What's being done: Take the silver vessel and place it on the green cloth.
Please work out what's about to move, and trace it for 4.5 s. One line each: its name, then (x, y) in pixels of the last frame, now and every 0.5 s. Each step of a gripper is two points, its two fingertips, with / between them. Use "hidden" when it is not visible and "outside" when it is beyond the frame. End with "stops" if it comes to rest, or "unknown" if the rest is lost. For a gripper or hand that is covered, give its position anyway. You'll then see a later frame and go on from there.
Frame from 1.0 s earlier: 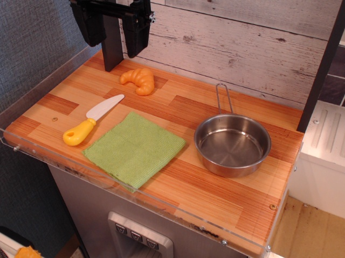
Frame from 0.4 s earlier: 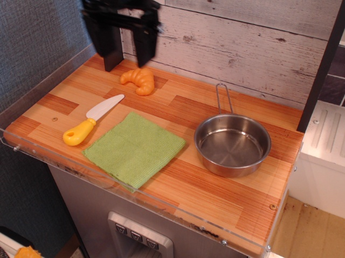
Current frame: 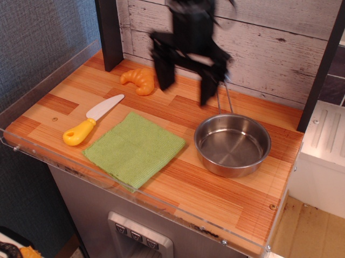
silver pan with wire handle: (232, 144) (232, 144) (232, 144) (231, 136) (243, 96) (184, 114) (125, 131) (128, 137) (126, 142) (126, 142)
black robot gripper: (164, 90)/(203, 105) (176, 116)/(211, 134) (179, 135)/(213, 151) (193, 132)/(208, 139) (197, 95)/(205, 98) (142, 111)/(150, 114) (86, 128)/(94, 131) (89, 123)/(105, 125) (85, 88)/(126, 97) (97, 66)/(139, 76)

